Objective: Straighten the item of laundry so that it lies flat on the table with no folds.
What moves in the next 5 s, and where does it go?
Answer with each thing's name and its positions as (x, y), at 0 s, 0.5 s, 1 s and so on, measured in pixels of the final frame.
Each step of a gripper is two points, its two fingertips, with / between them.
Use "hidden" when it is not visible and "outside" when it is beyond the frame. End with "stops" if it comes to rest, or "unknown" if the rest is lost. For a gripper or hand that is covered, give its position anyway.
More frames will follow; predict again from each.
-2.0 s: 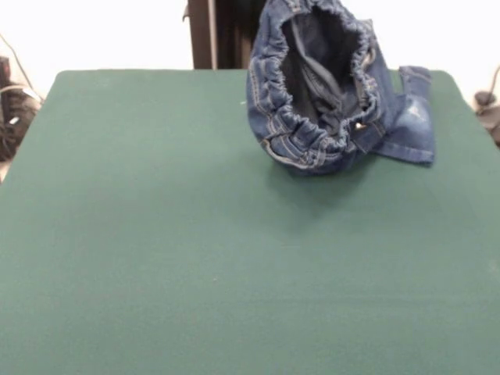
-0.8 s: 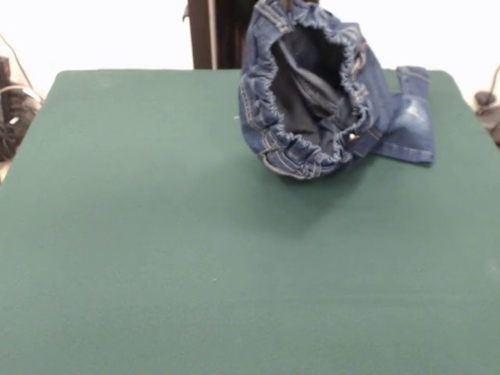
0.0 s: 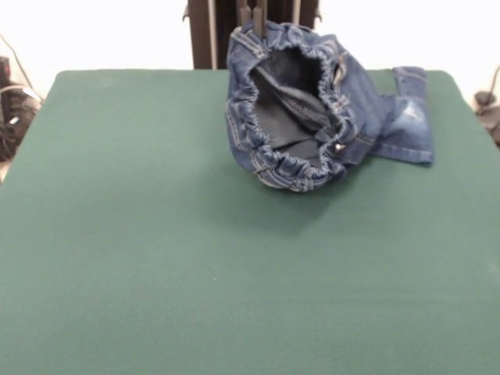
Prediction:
blue denim jeans: (315, 109) (322, 107) (294, 106) (244, 112) (227, 128) (220, 133) (223, 148) stops
red two-finger robot gripper: (246, 34)/(260, 38) (265, 29)/(280, 33) (220, 23)/(235, 27) (141, 27)/(156, 32) (112, 57)/(130, 62) (100, 70)/(121, 75) (69, 78)/(122, 75) (65, 57)/(120, 55) outside (330, 18)/(374, 11) (323, 41)/(367, 35)

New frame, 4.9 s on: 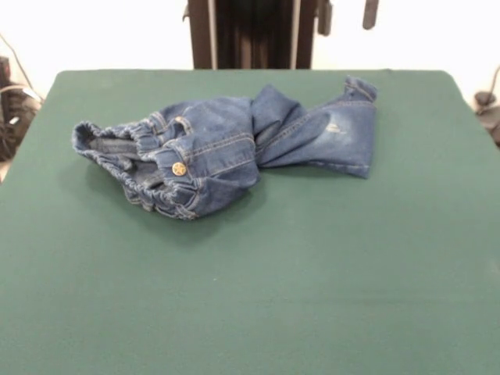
red two-finger robot gripper: (323, 35)/(368, 29) (322, 66)/(365, 62) (344, 91)/(385, 87) (352, 109)/(391, 105) (319, 109)/(361, 106) (287, 111)/(330, 110) (283, 127)/(323, 126) (289, 138)/(328, 136) (302, 153)/(339, 150) (310, 166)/(344, 163) (315, 168)/(341, 166)

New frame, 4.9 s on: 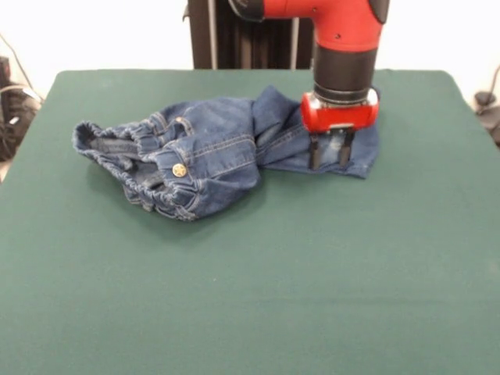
blue denim jeans: (227, 150) (226, 149) (222, 143) (229, 119) (270, 86) (305, 70) (303, 80) (273, 92) (198, 92) (114, 88) (69, 93)
red two-finger robot gripper: (314, 169)/(342, 166) (319, 167)/(338, 164) (316, 135)/(331, 132) (311, 53)/(326, 50) outside outside outside outside outside outside outside

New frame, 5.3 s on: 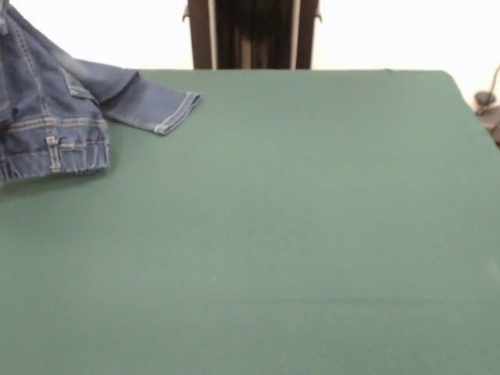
blue denim jeans: (56, 102) (55, 112) (57, 113) (68, 111) (91, 114) (130, 131) (155, 145) (154, 161) (141, 175) (134, 182) (136, 183)
red two-finger robot gripper: outside outside outside outside outside (208, 32)/(230, 31) (257, 58)/(278, 57) (237, 88)/(258, 88) (165, 111)/(186, 114) (102, 132)/(121, 137) (89, 146)/(119, 152)

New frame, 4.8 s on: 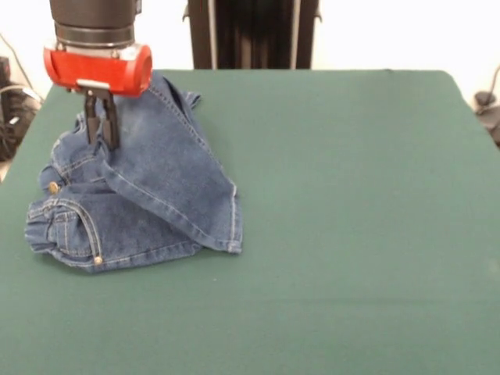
red two-finger robot gripper: (94, 144)/(112, 148) (83, 150)/(130, 158) (70, 139)/(120, 147) (100, 126)/(155, 132) (176, 133)/(231, 137) (199, 158)/(249, 161) (195, 193)/(238, 196) (190, 212)/(228, 216) (191, 213)/(224, 216) (190, 215)/(206, 217) (192, 214)/(208, 216)

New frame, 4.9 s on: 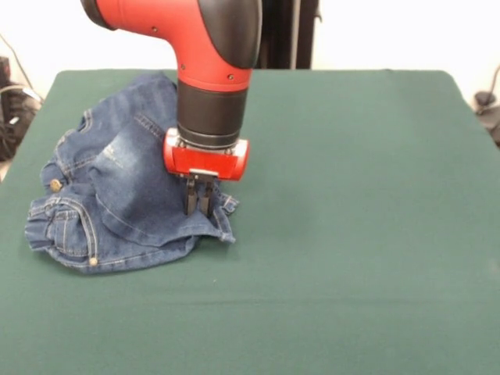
blue denim jeans: (134, 181) (138, 181) (169, 177) (189, 179) stops
red two-finger robot gripper: (190, 215)/(206, 217) (198, 208)/(213, 210) (236, 191)/(250, 192) (244, 181)/(282, 184) (230, 180)/(270, 183) (234, 181)/(274, 184) (259, 182)/(300, 185) (277, 188)/(318, 192) (278, 203)/(317, 208) (282, 212)/(312, 214) (287, 213)/(308, 214)

